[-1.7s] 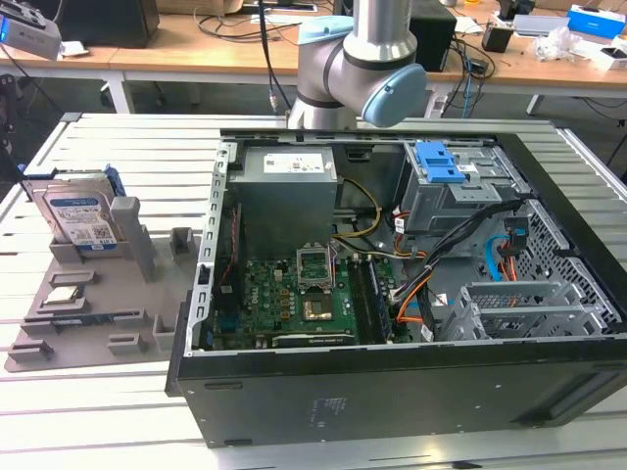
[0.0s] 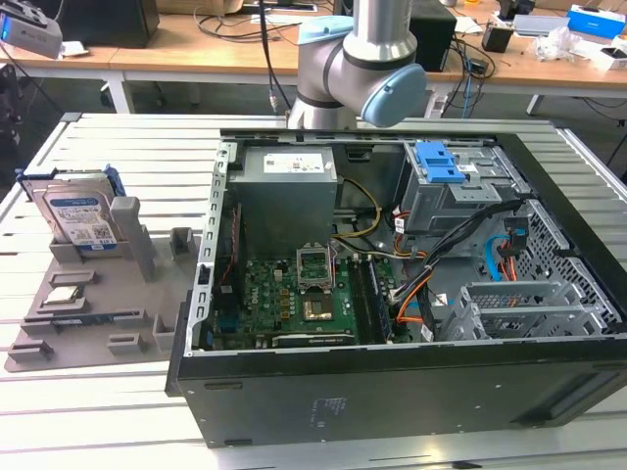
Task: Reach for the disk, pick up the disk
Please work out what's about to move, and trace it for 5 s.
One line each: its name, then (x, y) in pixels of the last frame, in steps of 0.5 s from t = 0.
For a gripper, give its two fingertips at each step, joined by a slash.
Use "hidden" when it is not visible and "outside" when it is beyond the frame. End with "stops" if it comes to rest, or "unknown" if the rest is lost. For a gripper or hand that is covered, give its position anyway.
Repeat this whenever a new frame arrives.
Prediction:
black robot gripper: (6, 186)/(22, 164) (12, 185)/(28, 164) (19, 183)/(35, 163) (25, 182)/(42, 162) (32, 181)/(48, 161) (39, 182)/(54, 163) (45, 186)/(59, 167) (48, 192)/(63, 172) (54, 200)/(68, 180) (57, 205)/(70, 186) (58, 207)/(70, 189)

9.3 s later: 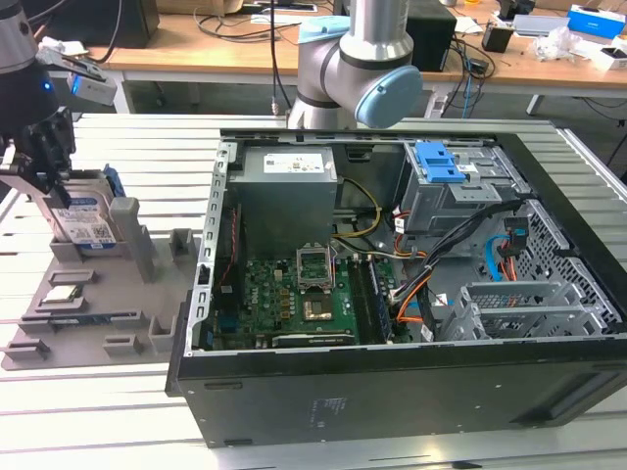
hard disk in blue caddy: (80, 211) (79, 209) (78, 207) (76, 204) (75, 200) (73, 196) (72, 192) (70, 187) (68, 182) (65, 175) (64, 171)
black robot gripper: (59, 207)/(66, 195) (58, 204)/(65, 193) (57, 202)/(64, 190) (55, 200)/(62, 188) (53, 195)/(60, 184) (51, 191)/(58, 179) (48, 187)/(55, 175) (45, 182)/(52, 170) (42, 175)/(49, 164) (38, 169)/(45, 157) (35, 164)/(43, 153)

